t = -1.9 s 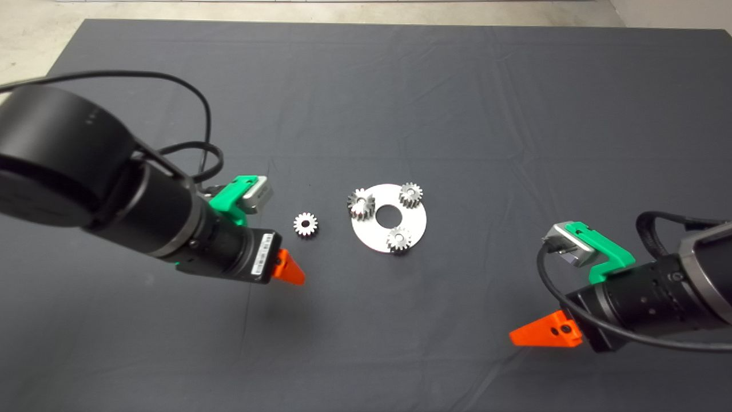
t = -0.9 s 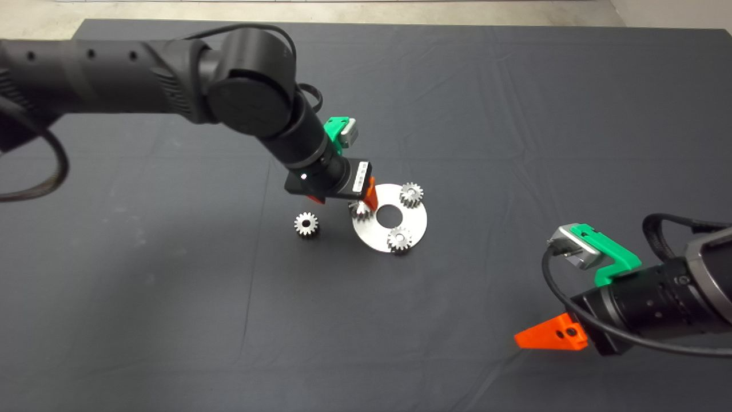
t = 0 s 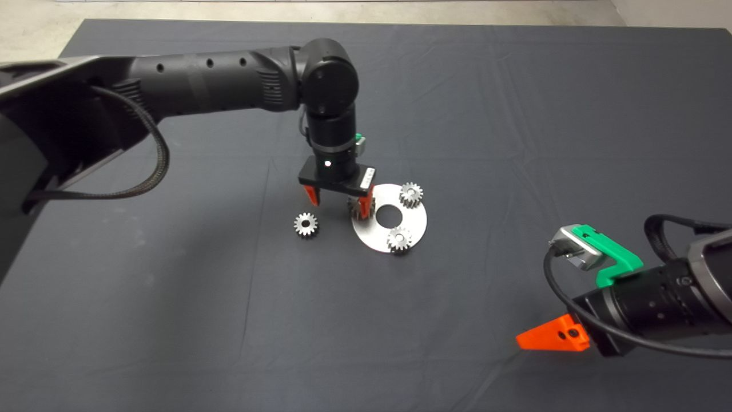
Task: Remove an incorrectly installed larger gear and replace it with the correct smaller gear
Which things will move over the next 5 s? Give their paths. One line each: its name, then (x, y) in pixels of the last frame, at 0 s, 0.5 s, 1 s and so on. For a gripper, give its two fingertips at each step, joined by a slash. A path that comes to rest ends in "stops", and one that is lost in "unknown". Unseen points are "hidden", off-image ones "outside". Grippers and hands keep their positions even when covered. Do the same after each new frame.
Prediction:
robot's left gripper: (327, 206)/(366, 213) (327, 204)/(366, 210) (344, 204)/(381, 208) (348, 204)/(385, 208) (349, 204)/(382, 207) (349, 202)/(379, 206) (353, 207)/(377, 210) stops

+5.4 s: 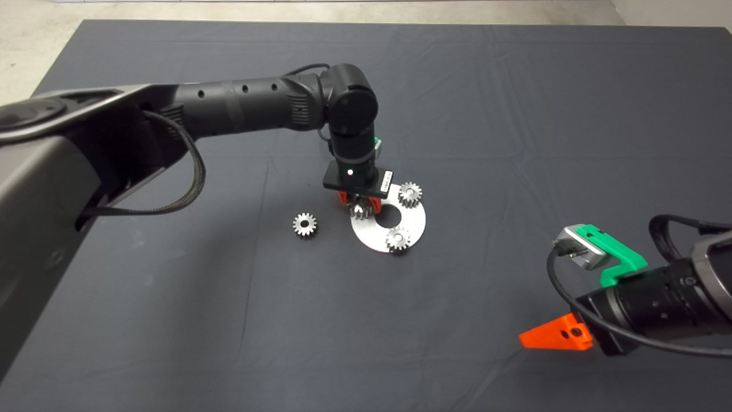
large steel gear: (361, 205) (353, 190) (340, 174) (306, 175) (286, 179) (285, 184) (284, 184) (283, 184) (279, 182) (275, 180) (273, 180)
robot's left gripper: (355, 204)/(373, 207) (351, 182)/(369, 185) (332, 175)/(351, 178) (282, 171)/(300, 174) (283, 179)/(300, 182) (281, 183)/(299, 186) (277, 183)/(299, 187) (278, 183)/(300, 187) (267, 180)/(289, 183) (282, 151)/(305, 155) (291, 154)/(317, 159)

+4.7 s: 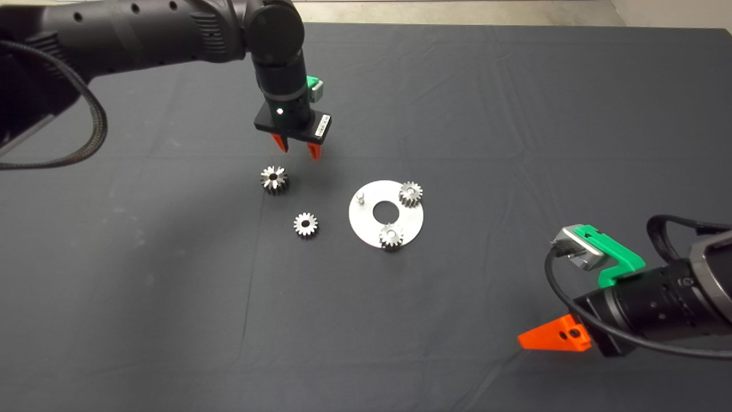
robot's left gripper: (291, 152)/(314, 156) (283, 155)/(312, 159) (256, 170)/(286, 171) (242, 193)/(273, 188) (252, 211)/(285, 207) (289, 234)/(320, 227) (289, 234)/(319, 228) (289, 225)/(318, 220) stops
robot's right gripper: (528, 342)/(571, 322) (530, 341)/(573, 321) (536, 339)/(582, 318) (537, 337)/(583, 317) (536, 330)/(583, 313) (539, 330)/(587, 312) stops

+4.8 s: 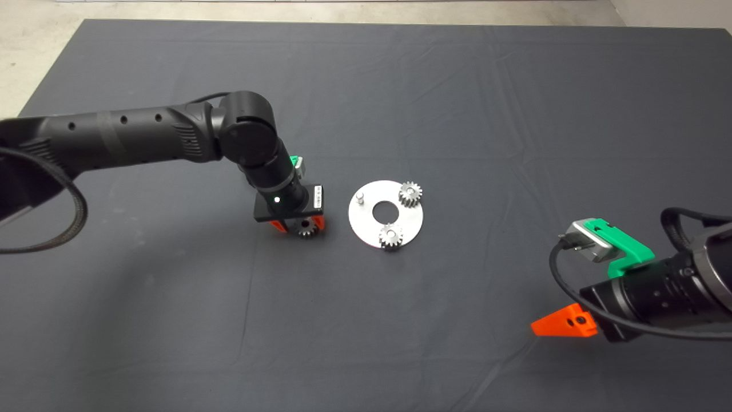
small steel gear: (305, 225) (305, 225) (304, 225) (303, 225) (303, 225) (299, 222) (297, 204) (324, 204) (345, 204) (352, 200) (355, 195)
robot's left gripper: (292, 229)/(320, 224) (293, 229)/(319, 224) (296, 228)/(317, 225) (298, 228)/(317, 225) (299, 227)/(315, 226) (299, 227)/(314, 226) (291, 204)/(306, 203) (306, 204)/(321, 204) (335, 205)/(350, 206) (350, 199)/(365, 199) (354, 193)/(368, 194)
robot's right gripper: (541, 329)/(589, 312) (541, 329)/(589, 312) (540, 329)/(588, 312) (540, 329)/(587, 312) (540, 329)/(587, 312) (540, 329)/(587, 312) (539, 329)/(587, 312) (539, 325)/(587, 309) (537, 305)/(587, 292) stops

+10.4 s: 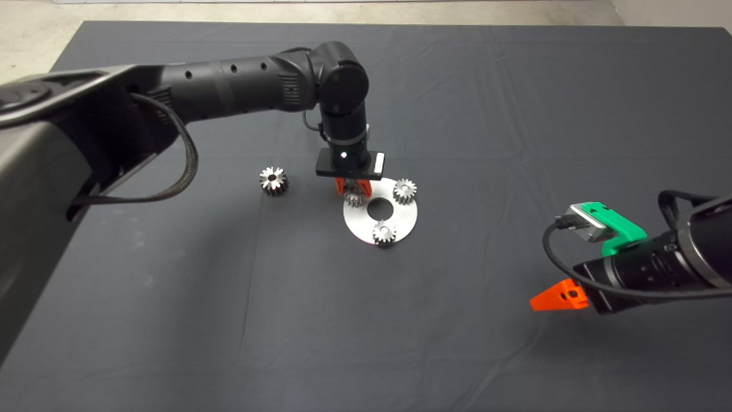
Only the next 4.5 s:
robot's left gripper: (348, 193)/(358, 193) (346, 197)/(356, 197) (346, 197)/(356, 197) (345, 197)/(358, 198) (341, 199)/(359, 200) (336, 199)/(361, 202) (331, 199)/(362, 202) (327, 191)/(362, 195) (302, 185)/(338, 188) (237, 213)/(280, 217)
robot's right gripper: (540, 306)/(589, 293) (540, 306)/(590, 293) (540, 306)/(589, 293) (540, 306)/(589, 293) (540, 306)/(589, 293) (539, 303)/(589, 291) (539, 304)/(589, 291) (544, 294)/(595, 282) (553, 282)/(607, 273) (579, 271)/(636, 255)

